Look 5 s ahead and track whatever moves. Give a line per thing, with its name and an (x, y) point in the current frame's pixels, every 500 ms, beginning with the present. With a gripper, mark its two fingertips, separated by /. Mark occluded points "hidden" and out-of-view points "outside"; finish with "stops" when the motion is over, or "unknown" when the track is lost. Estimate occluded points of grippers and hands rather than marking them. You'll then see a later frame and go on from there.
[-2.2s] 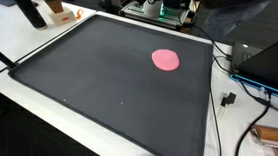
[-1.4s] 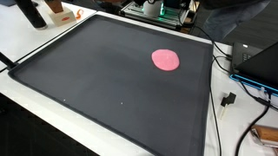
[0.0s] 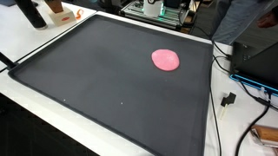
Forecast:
teal measuring spoon: hidden hidden hidden (98, 2) (113, 6) (133, 13) (143, 24) (147, 34) (144, 40) stops
gripper: outside outside outside outside outside (124, 3)/outside (134, 16)/(142, 10) (139, 27)/(147, 22) (135, 32)/(144, 28) (133, 32)/(142, 29) (138, 32)/(147, 29)

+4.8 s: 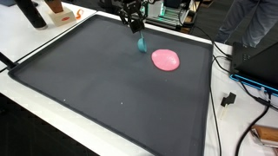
teal measuring spoon: (142, 43) (147, 40) (149, 35) (150, 34) (156, 36) (160, 37) (164, 37) (167, 38) (169, 42) (168, 45) (166, 48)
gripper: (135, 33)/(144, 30) (142, 29)/(152, 27) (145, 21)/(156, 19) (145, 20)/(156, 19) (151, 21)/(162, 20) (157, 24)/(168, 25) (171, 18)/(181, 22) (174, 21)/(184, 28) (178, 30)/(186, 37) (178, 34)/(184, 43) (177, 38)/(182, 47)

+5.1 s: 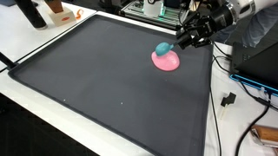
teal measuring spoon: (165, 48) (164, 50) (162, 50) (162, 49) (163, 43) (170, 38) (176, 30) (180, 23) (182, 22) (182, 26) (179, 33)
gripper: (176, 38)/(181, 47) (175, 40)/(180, 49) (173, 40)/(179, 49) (172, 37)/(179, 47) (171, 29)/(180, 38) (175, 22)/(186, 28) (176, 12)/(190, 14) (178, 6)/(192, 5) (178, 6)/(192, 5) (177, 11)/(191, 6) (168, 25)/(180, 18)

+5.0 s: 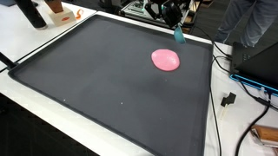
teal measuring spoon: (179, 33) (175, 40) (171, 47) (170, 50) (170, 52) (170, 52) (170, 52) stops
gripper: (168, 25)/(180, 18) (164, 36)/(174, 29) (160, 42)/(168, 36) (158, 45)/(167, 40) (158, 47)/(166, 42) (157, 48)/(165, 43) (156, 48)/(164, 44) (157, 48)/(166, 44) (156, 49)/(164, 44) (155, 49)/(162, 45) (154, 50)/(161, 45)

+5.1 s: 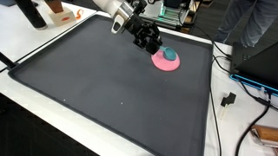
teal measuring spoon: (168, 53) (168, 53) (170, 52) (175, 49) (176, 43) (172, 36) (176, 31) (178, 27) (179, 26) (174, 25) (170, 23)
gripper: (154, 50)/(161, 45) (155, 49)/(162, 44) (157, 48)/(165, 43) (163, 44)/(172, 38) (167, 33)/(179, 29) (167, 22)/(180, 21) (173, 16)/(186, 16) (177, 10)/(190, 11) (177, 10)/(190, 11) (176, 10)/(189, 11) (174, 5)/(185, 12)

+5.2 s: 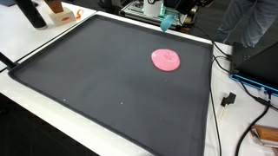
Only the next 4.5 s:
teal measuring spoon: (169, 22) (166, 23) (163, 27) (160, 30) (157, 33) (155, 35) (155, 41) (154, 43) (154, 39) (157, 36)
gripper: (175, 5)/(185, 13) (176, 9)/(182, 19) (173, 16)/(178, 27) (170, 22)/(173, 33) (168, 25)/(170, 37) (166, 27)/(168, 38) (164, 34)/(169, 45) (163, 36)/(168, 46) (162, 29)/(168, 39) (165, 24)/(172, 34)

